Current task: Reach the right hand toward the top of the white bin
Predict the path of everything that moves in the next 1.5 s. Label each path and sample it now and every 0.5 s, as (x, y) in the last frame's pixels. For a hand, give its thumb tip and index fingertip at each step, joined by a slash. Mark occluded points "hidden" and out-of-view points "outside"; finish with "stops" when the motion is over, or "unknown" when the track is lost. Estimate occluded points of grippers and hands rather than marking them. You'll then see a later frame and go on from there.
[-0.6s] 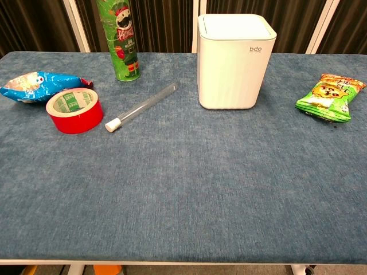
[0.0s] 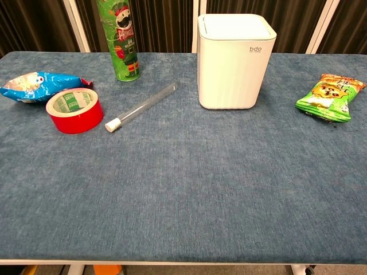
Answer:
right robot hand: outside (321, 45)/(288, 3) (274, 51)/(248, 24) (262, 51)/(237, 29)

